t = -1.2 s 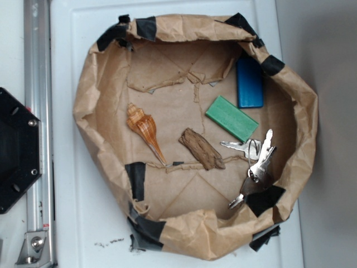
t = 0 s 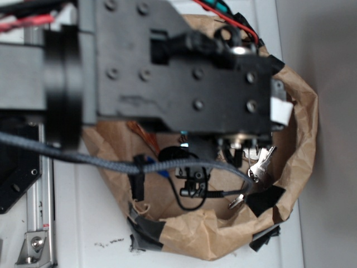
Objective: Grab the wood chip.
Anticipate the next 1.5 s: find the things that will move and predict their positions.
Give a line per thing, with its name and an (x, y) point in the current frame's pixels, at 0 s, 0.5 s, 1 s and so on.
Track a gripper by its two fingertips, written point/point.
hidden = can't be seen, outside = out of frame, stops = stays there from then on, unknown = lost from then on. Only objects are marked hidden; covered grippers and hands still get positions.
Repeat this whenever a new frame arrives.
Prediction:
green block: hidden (231, 118) (236, 118) (239, 118)
black robot gripper: (204, 78)/(195, 144) (191, 97)/(173, 160) (205, 112)/(184, 172) (208, 135)/(195, 163)

